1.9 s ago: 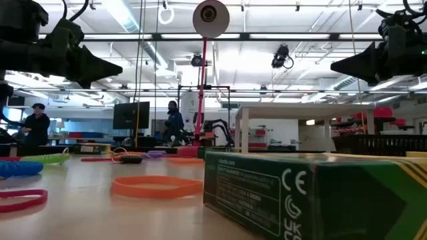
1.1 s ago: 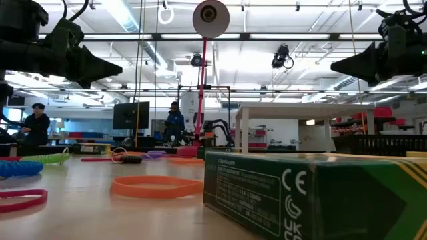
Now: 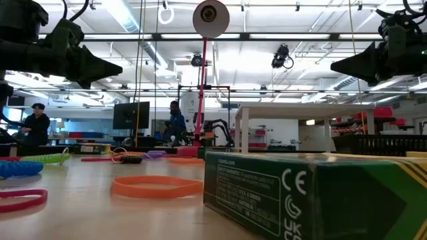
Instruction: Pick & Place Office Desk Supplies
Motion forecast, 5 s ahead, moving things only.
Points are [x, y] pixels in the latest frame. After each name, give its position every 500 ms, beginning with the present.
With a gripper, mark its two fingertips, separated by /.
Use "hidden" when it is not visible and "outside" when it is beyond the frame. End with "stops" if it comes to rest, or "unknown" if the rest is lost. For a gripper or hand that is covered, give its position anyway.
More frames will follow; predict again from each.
black plastic basket: [386, 149] [386, 149] [386, 149] [386, 149] [386, 149] [386, 149] [386, 149] [356, 123] [335, 130] [321, 144] [322, 143]
robot's right gripper: [330, 67]/[330, 68] [330, 67]/[330, 68] [332, 50]/[331, 52] [320, 46]/[320, 46] [335, 83]/[335, 84] [376, 122]/[373, 119] [387, 148]/[384, 145] [340, 108]/[340, 108] [299, 119]/[302, 121] [300, 107]/[303, 112] [343, 118]/[330, 118]

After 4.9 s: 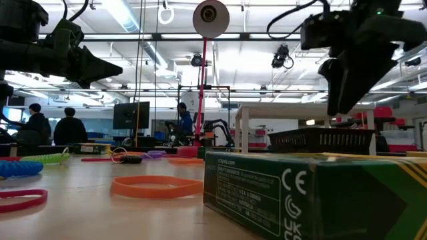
black plastic basket: [321, 144] [325, 139] [317, 114] [291, 59] [288, 69] [293, 86] [297, 91] [298, 94] [299, 93] [294, 92] [293, 93]
robot's right gripper: [340, 114]/[330, 115] [346, 151]/[336, 146] [328, 91]/[326, 91] [290, 30]/[290, 30] [290, 68]/[289, 68] [301, 89]/[300, 89] [303, 92]/[302, 92] [305, 93]/[305, 93] [305, 93]/[304, 93] [299, 92]/[298, 92] [298, 91]/[297, 91]

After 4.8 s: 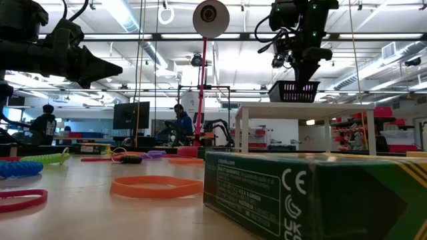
robot's right gripper: [298, 91]/[298, 91] [298, 87]/[295, 85] [309, 65]/[309, 65] [320, 97]/[319, 97] [334, 92]/[333, 92] [414, 115]/[401, 116] outside outside outside outside [341, 98]/[342, 98]

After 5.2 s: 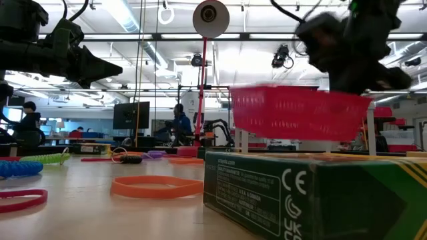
red plastic basket: [299, 112] [290, 125] [280, 139] [279, 140] [279, 139] [280, 137] [278, 103] [274, 67] [282, 20] [301, 38] [320, 57]
robot's left gripper: [122, 72]/[122, 71] [122, 72]/[122, 71] [122, 72]/[122, 71] [122, 72]/[122, 71] [122, 72]/[122, 71] [122, 72]/[122, 71] [122, 72]/[122, 71] [122, 56]/[122, 55] stops
robot's right gripper: [334, 112]/[336, 113] [334, 119]/[337, 120] [315, 106]/[334, 118] [354, 106]/[326, 105] [345, 145]/[321, 137] [318, 131]/[316, 131] [316, 94]/[313, 94] [309, 55]/[307, 54] outside [309, 8]/[308, 9] [322, 40]/[321, 40]

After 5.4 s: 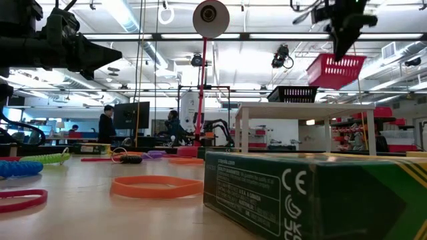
red plastic basket: [336, 71] [341, 92] [339, 93] stops
robot's right gripper: [336, 63]/[336, 63] [342, 88]/[341, 88] [338, 88]/[337, 88] [338, 89]/[338, 88] [337, 89]/[337, 89] [337, 89]/[336, 89] [336, 89]/[336, 89] [336, 89]/[335, 88] [334, 88]/[331, 87] [321, 73]/[321, 73] [290, 63]/[290, 63]

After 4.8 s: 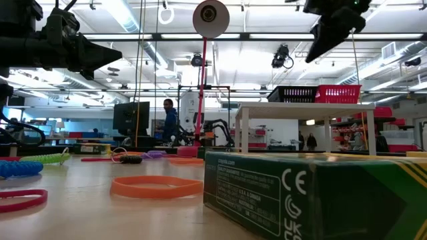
yellow plastic basket: hidden hidden hidden hidden hidden hidden hidden hidden [105, 41] [203, 119] [230, 145]
robot's left gripper: [122, 56]/[122, 56] [122, 53]/[122, 53] [121, 60]/[121, 59] [121, 79]/[120, 79] [68, 93]/[64, 86] outside outside outside [141, 57]/[141, 56] [215, 115]/[215, 115] [216, 122]/[215, 119]
robot's right gripper: [306, 62]/[306, 62] [281, 44]/[280, 44] [281, 65]/[281, 65] stops

